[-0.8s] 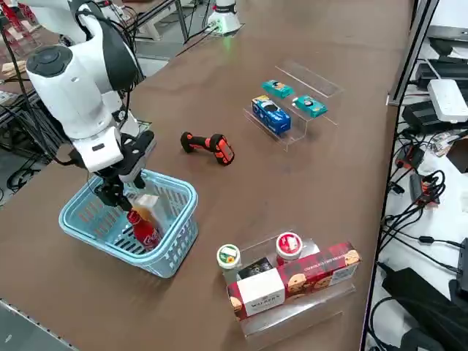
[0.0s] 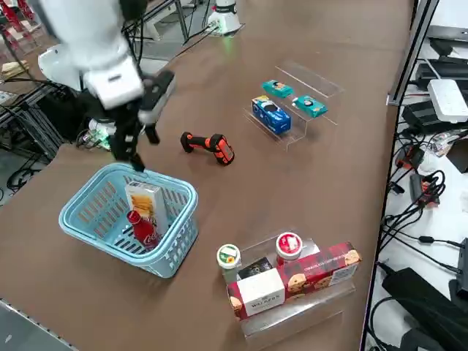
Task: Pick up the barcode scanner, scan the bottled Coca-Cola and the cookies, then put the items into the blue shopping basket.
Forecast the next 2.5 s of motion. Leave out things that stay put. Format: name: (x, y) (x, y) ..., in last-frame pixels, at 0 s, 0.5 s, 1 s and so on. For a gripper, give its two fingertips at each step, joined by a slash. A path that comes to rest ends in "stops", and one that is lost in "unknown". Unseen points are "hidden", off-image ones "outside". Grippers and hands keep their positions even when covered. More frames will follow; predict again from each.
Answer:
gripper: (140, 170)/(156, 142) (171, 76)/(189, 56) (199, 28)/(220, 14) (209, 49)/(230, 35) (209, 62)/(228, 46) (212, 64)/(230, 47)

